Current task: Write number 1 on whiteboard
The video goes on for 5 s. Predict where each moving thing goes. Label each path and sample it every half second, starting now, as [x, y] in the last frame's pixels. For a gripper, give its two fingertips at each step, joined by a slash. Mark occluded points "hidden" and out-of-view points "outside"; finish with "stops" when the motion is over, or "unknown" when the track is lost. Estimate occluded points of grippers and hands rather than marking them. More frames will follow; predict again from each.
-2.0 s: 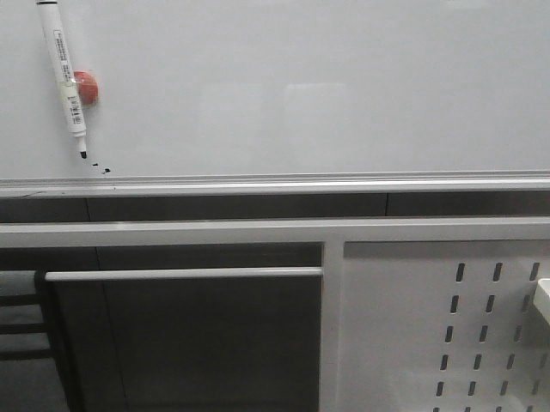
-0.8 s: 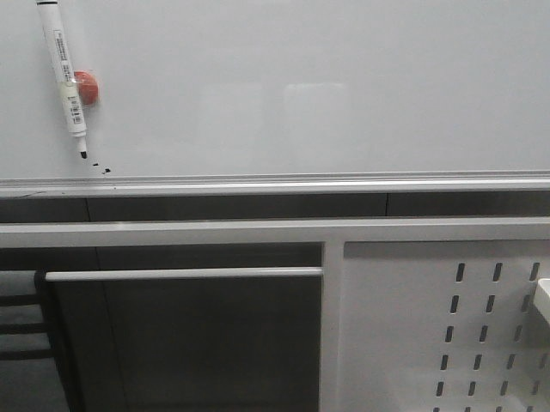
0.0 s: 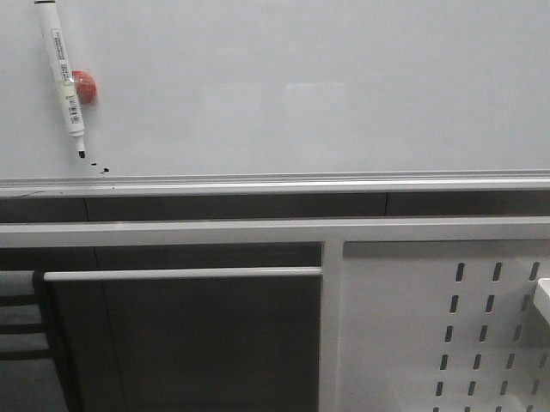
robot's left gripper: outside outside outside outside [58, 74]/[58, 74] [75, 112]/[100, 113] [54, 126]/[92, 128] [67, 160]/[104, 164] [79, 146]/[115, 150] [84, 129]/[120, 132] [93, 126]/[107, 127]

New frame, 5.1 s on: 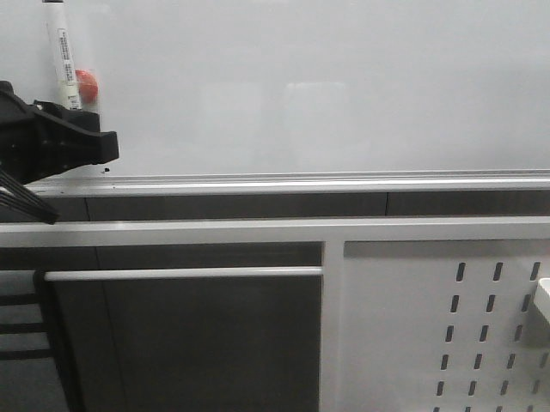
white marker with red magnet: [70, 76] [62, 57] [66, 90] [100, 130] [131, 181] [165, 184] [185, 171] [203, 171] [224, 168] [224, 166] [220, 167]
robot's left gripper: [96, 126]/[105, 127] [87, 106]/[97, 106] [96, 143]/[105, 145] [126, 196]/[134, 201] [155, 246]/[161, 253] [184, 262]/[189, 271] [210, 249]/[215, 258] [227, 245]/[231, 254] [256, 259]/[260, 270] [255, 254]/[259, 263] [242, 222]/[265, 259]
robot's right gripper: outside outside outside outside [421, 142]/[421, 142] [305, 137]/[305, 137] [273, 98]/[294, 96] [245, 113]/[277, 108] [229, 91]/[273, 89] [247, 88]/[262, 87] [245, 84]/[259, 83]

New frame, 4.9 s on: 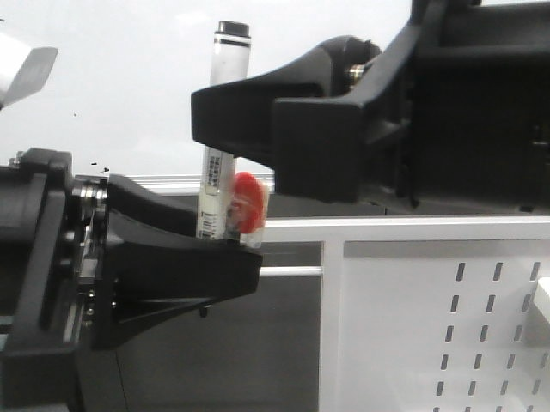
white marker with red magnet: [221, 168] [214, 160] [253, 151] [286, 153] [284, 123] [274, 83] [260, 38] [242, 16] [234, 16] [242, 0] [250, 36]
robot's left gripper: [251, 241]/[263, 266] [215, 243]/[246, 292] [152, 259]/[182, 300] [141, 248]/[174, 281] [135, 242]/[170, 270] [132, 239]/[168, 265] [128, 246]/[164, 272] [123, 246]/[160, 271] stops
robot's right gripper: [247, 86]/[261, 85] [245, 75]/[259, 75] [276, 81]/[289, 80] [302, 106]/[314, 98] [292, 80]/[303, 70] [316, 67]/[328, 59] [283, 1]/outside outside outside outside [274, 7]/outside

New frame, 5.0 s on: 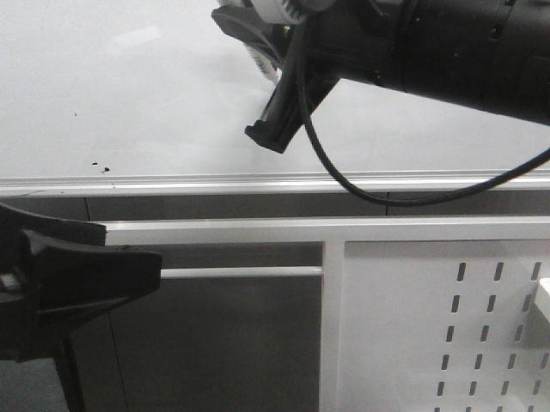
white marker with red magnet: [250, 36] [253, 44] [263, 85] [273, 126] [266, 136] [242, 131] [228, 79] [213, 55] [210, 62] [206, 107] [195, 97]
robot's left gripper: [122, 245]/[159, 269] [121, 244]/[157, 265] [122, 244]/[156, 265] [119, 249]/[154, 270] [109, 266]/[143, 289] [111, 268]/[144, 292] [129, 250]/[159, 281] [135, 163]/[165, 184] [161, 179]/[181, 210] [167, 194]/[181, 227] [184, 169]/[202, 194]
robot's right gripper: [274, 7]/outside [278, 17]/[286, 2] [274, 84]/[281, 72] [285, 103]/[292, 91] [282, 119]/[291, 105] [262, 60]/[278, 48] [263, 0]/outside outside outside [227, 41]/[245, 39] [221, 20]/[239, 17]

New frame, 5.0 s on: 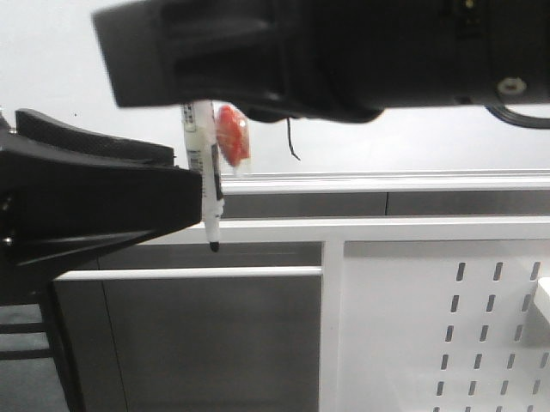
white marker with red magnet: [195, 97] [173, 77] [163, 70] [162, 70] [159, 65] [142, 59] [89, 63] [15, 55] [0, 58] hidden hidden
robot's left gripper: [184, 169]/[202, 194] [183, 165]/[202, 189] [184, 166]/[198, 182] [187, 169]/[193, 175] [189, 171]/[193, 175] [185, 154]/[189, 158] [121, 174]/[127, 177] [46, 133]/[53, 136] [2, 125]/[9, 127] outside outside
robot's right gripper: [221, 20]/[239, 17] outside outside outside outside outside outside outside outside outside outside

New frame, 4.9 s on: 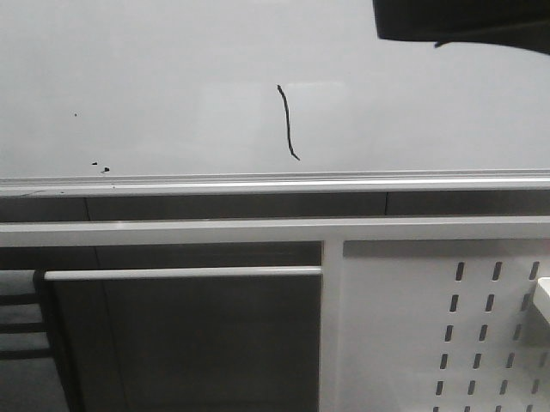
white marker with red magnet: hidden hidden [15, 39] [32, 40] [19, 36] [43, 43] [67, 51] [79, 66] [87, 80] stops
robot's left gripper: outside outside/[2, 61] [35, 94]/[44, 93] [57, 93]/[66, 93] [34, 88]/[44, 88] [58, 79]/[68, 78] [78, 93]/[87, 93] [105, 129]/[115, 129] stops

